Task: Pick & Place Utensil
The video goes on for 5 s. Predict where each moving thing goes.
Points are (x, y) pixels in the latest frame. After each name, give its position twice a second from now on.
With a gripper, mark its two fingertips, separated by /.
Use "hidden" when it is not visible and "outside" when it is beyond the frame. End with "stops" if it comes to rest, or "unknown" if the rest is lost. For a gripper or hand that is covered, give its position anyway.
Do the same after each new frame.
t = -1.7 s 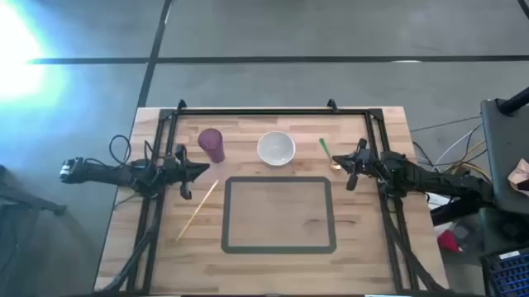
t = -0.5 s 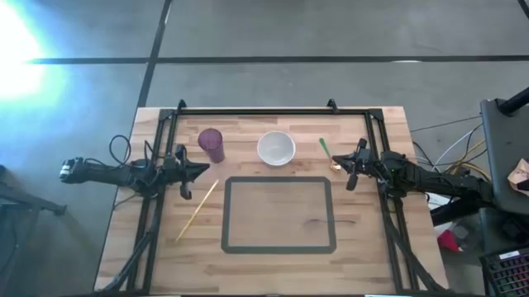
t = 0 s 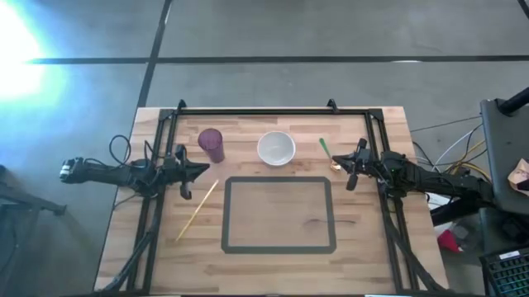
robot's right gripper: (332, 158)/(332, 158) (332, 158)/(332, 158) (332, 158)/(332, 158) (332, 158)/(332, 158) (332, 158)/(332, 158) (332, 158)/(332, 158) (332, 158)/(332, 158) (332, 158)/(332, 158) (332, 158)/(332, 158) (333, 155)/(333, 155) (338, 147)/(339, 147)

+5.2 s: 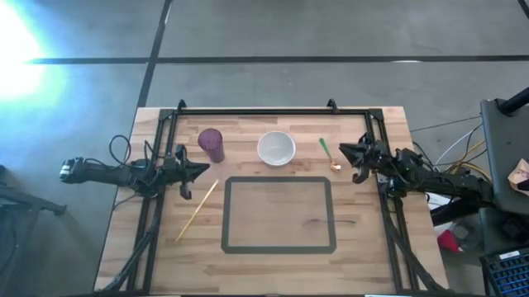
white bowl: (276, 148) (276, 148) (276, 148) (276, 148) (276, 148) (276, 148) (276, 148) (276, 148) (276, 148) (280, 153) (280, 164)
robot's right gripper: (339, 147)/(339, 145) (337, 139)/(338, 133) (324, 128)/(329, 123) (313, 125)/(319, 121) (305, 122)/(312, 119) (295, 131)/(300, 128) (290, 140)/(295, 137) (290, 144)/(295, 140) (291, 146)/(296, 143) (292, 144)/(293, 143) (291, 145)/(291, 144)

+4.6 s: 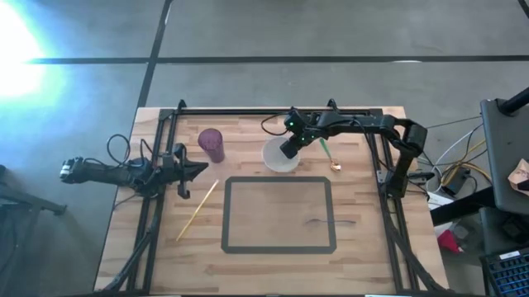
white bowl: (281, 154) (279, 167) (278, 179) (278, 200) (279, 213) (279, 217) (277, 223) stops
robot's right gripper: (292, 144)/(293, 144) (290, 146)/(290, 146) (287, 159)/(287, 159) (285, 183)/(285, 183) (286, 193)/(286, 193) (286, 201)/(286, 200) (283, 203)/(283, 203) (284, 204)/(284, 204) (284, 204)/(284, 204) (283, 205)/(285, 200) (284, 198)/(285, 190)

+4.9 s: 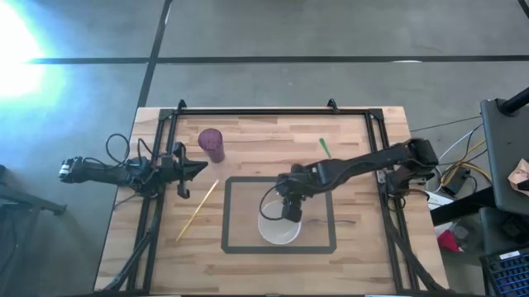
purple cup: (212, 145) (212, 145) (212, 145) (212, 145) (212, 145) (212, 145) (212, 145) (212, 145) (214, 144) (224, 147) (232, 164)
robot's left gripper: (209, 166)/(209, 166) (208, 160)/(208, 163) (194, 134)/(199, 140) (186, 125)/(193, 128) (187, 127)/(195, 130) (195, 132)/(203, 135) (197, 134)/(205, 136) (199, 135)/(204, 137) (202, 134)/(203, 134) (215, 134)/(215, 134) (223, 149)/(223, 150)
robot's right gripper: (283, 202)/(285, 194) (290, 189)/(290, 182) (306, 176)/(307, 170) (314, 176)/(315, 170) stops

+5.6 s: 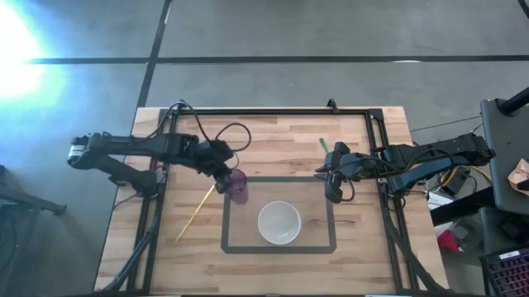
robot's left gripper: (231, 171)/(231, 172) (235, 179)/(235, 179) (238, 176)/(238, 176) (235, 176)/(236, 176) (235, 175)/(236, 177) (235, 172)/(237, 180) (232, 166)/(235, 175) (235, 162)/(237, 171) (240, 182)/(240, 192) (243, 192)/(242, 203) (246, 195)/(245, 206)
robot's right gripper: (315, 176)/(316, 173) (315, 176)/(316, 172) (315, 175)/(316, 173) (315, 176)/(316, 172) (315, 176)/(316, 172) (314, 177)/(316, 171) (314, 178)/(316, 169) (319, 161)/(324, 155) (330, 149)/(336, 145) (335, 152)/(342, 148) (330, 156)/(337, 151)

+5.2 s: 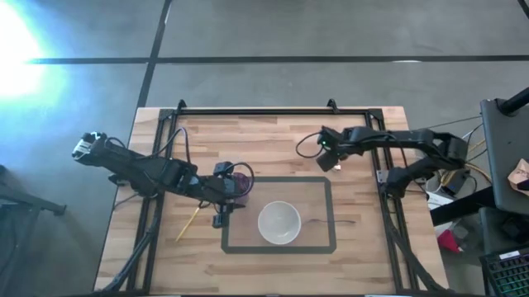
green-handled gold spoon: (329, 154) (329, 154) (329, 154) (330, 154) (326, 156) (318, 162) (309, 165) (301, 168) (294, 169) (286, 169) (282, 167)
robot's left gripper: (246, 195)/(245, 206) (246, 195)/(245, 206) (246, 195)/(245, 206) (245, 195)/(245, 206) (246, 186)/(247, 197) (250, 177)/(252, 187) (262, 169)/(265, 179) (266, 165)/(269, 174) (267, 163)/(270, 172) (267, 160)/(270, 169) (266, 153)/(270, 163)
robot's right gripper: (330, 158)/(336, 154) (328, 157)/(334, 153) (328, 159)/(331, 157) (330, 156)/(330, 156) (325, 160)/(325, 160) (319, 164)/(320, 164) (309, 168)/(309, 168) (297, 167)/(297, 167) (289, 168)/(289, 168) (280, 162)/(280, 162) (271, 161)/(271, 161)

